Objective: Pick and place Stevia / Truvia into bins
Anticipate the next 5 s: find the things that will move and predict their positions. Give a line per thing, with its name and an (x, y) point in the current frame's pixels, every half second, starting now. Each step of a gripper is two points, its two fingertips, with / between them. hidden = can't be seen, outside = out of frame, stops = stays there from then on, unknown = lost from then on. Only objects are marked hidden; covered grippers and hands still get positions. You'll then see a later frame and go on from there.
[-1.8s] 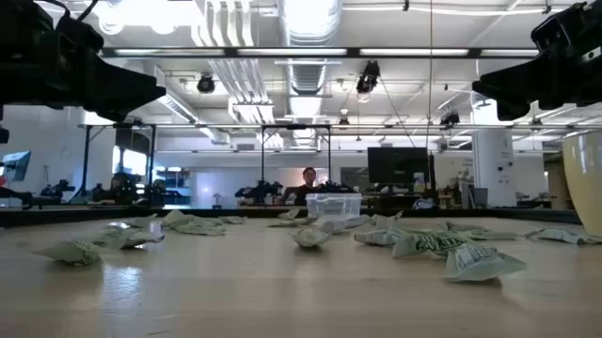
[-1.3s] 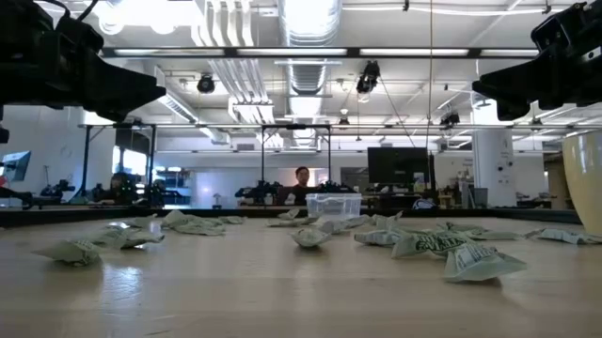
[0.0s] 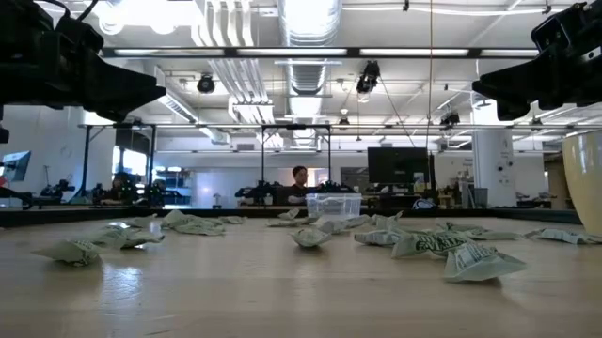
robot's left gripper: (167, 104)/(159, 96) (167, 104)/(159, 96) (167, 104)/(159, 96) (167, 104)/(159, 96) (167, 104)/(159, 96) (167, 101)/(159, 94) (167, 100)/(160, 93) (168, 70)/(160, 58) (170, 85)/(165, 77) (188, 116)/(183, 116) (223, 120)/(223, 129)
robot's right gripper: (479, 83)/(473, 87) (479, 83)/(473, 87) (479, 83)/(473, 87) (479, 83)/(473, 87) (479, 83)/(473, 87) (479, 83)/(473, 87) (478, 74)/(473, 78) (478, 71)/(472, 76) (476, 88)/(471, 92) (484, 73)/(476, 77) (488, 10)/(481, 15)

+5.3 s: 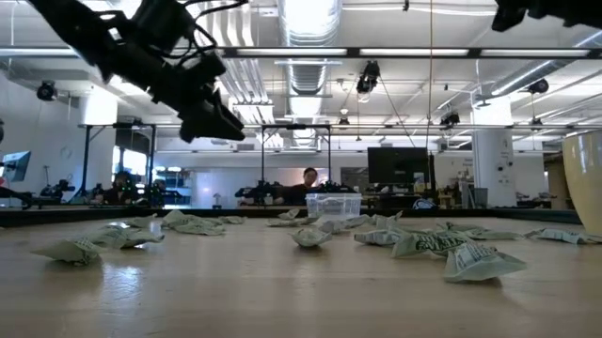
crumpled green sweetener packet: (289, 215) (289, 215) (289, 215) (289, 215) (289, 215) (289, 215) (296, 201) (309, 179) (322, 156) (328, 180) (331, 208)
robot's left gripper: (243, 128)/(244, 138) (232, 166)/(230, 175) (254, 160)/(252, 165) (282, 197)/(285, 200) (289, 207)/(293, 209) (285, 211)/(289, 213) (282, 217)/(283, 218) (277, 180)/(277, 180) (319, 155)/(319, 155) (323, 176)/(323, 177) (270, 168)/(268, 166)
robot's right gripper: outside (389, 61)/(387, 62) (375, 78)/(373, 78) (404, 76)/(401, 78) (411, 72)/(409, 74) (409, 73)/(406, 75) (409, 74)/(406, 75) (426, 118)/(424, 118) (414, 122)/(415, 122) (414, 125)/(415, 124) (398, 162)/(397, 160)

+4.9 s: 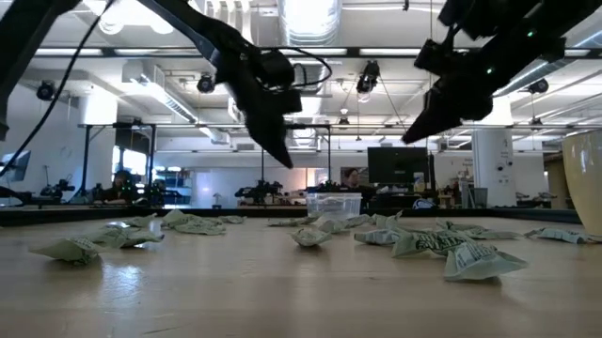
crumpled green sweetener packet: (388, 221) (388, 221) (388, 221) (389, 222) (394, 223) (378, 176) (343, 167) (327, 188) (329, 208) (330, 215) (330, 215)
crumpled green sweetener packet: (232, 220) (232, 220) (232, 220) (232, 220) (232, 220) (229, 220) (226, 220) (226, 220) (227, 220) (238, 209) (290, 171)
robot's left gripper: (286, 168)/(285, 167) (228, 157)/(223, 156) (209, 123)/(205, 124) (207, 141)/(204, 143) (234, 191)/(231, 198) (236, 214)/(232, 221) (230, 209)/(225, 214) (227, 211)/(222, 215) (221, 222)/(217, 224) (237, 209)/(237, 209) (288, 164)/(288, 164)
robot's right gripper: (402, 145)/(401, 144) (388, 198)/(387, 196) (389, 216)/(389, 214) (388, 223)/(388, 221) (395, 222)/(395, 222) (387, 170)/(387, 170) (342, 170)/(342, 170) (338, 171)/(340, 169) (354, 143)/(356, 142) (417, 159)/(417, 159) (415, 177)/(416, 175)

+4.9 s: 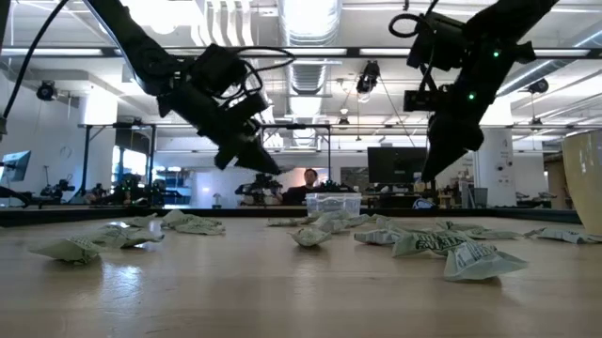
crumpled green sweetener packet: (281, 170) (325, 177) (332, 197) (338, 213) stops
crumpled green sweetener packet: (380, 221) (380, 221) (380, 221) (380, 221) (380, 220) (384, 219) (379, 216) (358, 211) (338, 207) (330, 205) (330, 206)
robot's left gripper: (280, 171)/(280, 171) (323, 178)/(323, 178) (319, 176)/(320, 183) (274, 173)/(269, 175) (242, 161)/(234, 163) (240, 143)/(234, 145) (245, 156)/(238, 158) (269, 189)/(262, 193) (282, 206)/(275, 210) (277, 216)/(270, 220) (272, 225)/(270, 226)
robot's right gripper: (423, 180)/(423, 178) (405, 178)/(406, 176) (396, 180)/(396, 177) (389, 185)/(390, 182) (378, 213)/(379, 210) (380, 223)/(380, 221) (389, 200)/(389, 200) (353, 177)/(353, 177) (334, 175)/(334, 174) (343, 161)/(345, 159) (372, 138)/(373, 138)

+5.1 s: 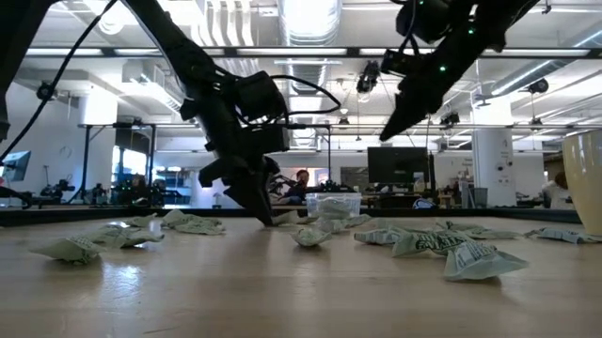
crumpled green sweetener packet: (284, 219) (299, 189) (333, 165) (330, 199) (329, 206) stops
crumpled green sweetener packet: (356, 222) (356, 222) (356, 222) (356, 222) (356, 222) (359, 202) (343, 174) (333, 183) (339, 209) stops
robot's left gripper: (269, 223)/(268, 224) (288, 192)/(288, 192) (326, 166)/(326, 166) (318, 171)/(320, 177) (294, 165)/(294, 171) (265, 179)/(262, 183) (286, 178)/(283, 181) (293, 208)/(288, 213) (297, 206)/(292, 211) (309, 226)/(305, 229) (294, 231)/(294, 231)
robot's right gripper: (384, 141)/(385, 140) (399, 177)/(397, 178) (368, 203)/(366, 203) (360, 215)/(358, 215) (367, 228)/(366, 227) (373, 207)/(373, 207) (344, 164)/(344, 164) (339, 175)/(340, 174) (340, 158)/(342, 154) (357, 107)/(356, 106) (365, 100)/(364, 100)

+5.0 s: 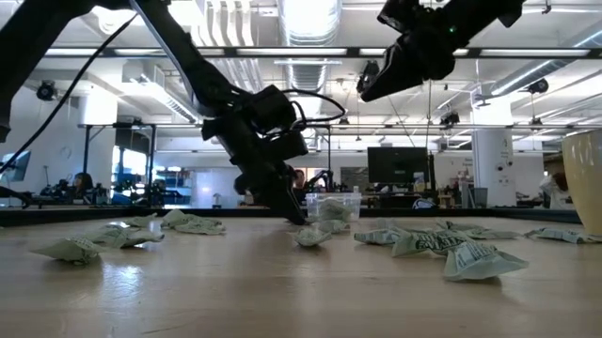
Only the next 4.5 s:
crumpled green sweetener packet: (302, 221) (311, 177) (331, 175) (332, 186) (333, 197) (334, 204) stops
crumpled green sweetener packet: (461, 228) (461, 228) (461, 228) (456, 227) (451, 225) (426, 214) (374, 177) (339, 161) (330, 197) (331, 202)
robot's left gripper: (294, 231)/(294, 231) (309, 175)/(309, 175) (329, 177)/(329, 177) (320, 169)/(321, 175) (288, 179)/(286, 183) (257, 168)/(254, 170) (196, 184)/(191, 185) (198, 183)/(190, 182) (198, 187)/(189, 185) (200, 220)/(192, 221)
robot's right gripper: (365, 100)/(364, 100) (401, 140)/(400, 139) (422, 162)/(419, 162) (441, 187)/(438, 188) (445, 227)/(438, 227) (426, 229)/(425, 228) (354, 152)/(354, 151) (335, 158)/(336, 158) (329, 189)/(331, 186) (329, 160)/(332, 157)

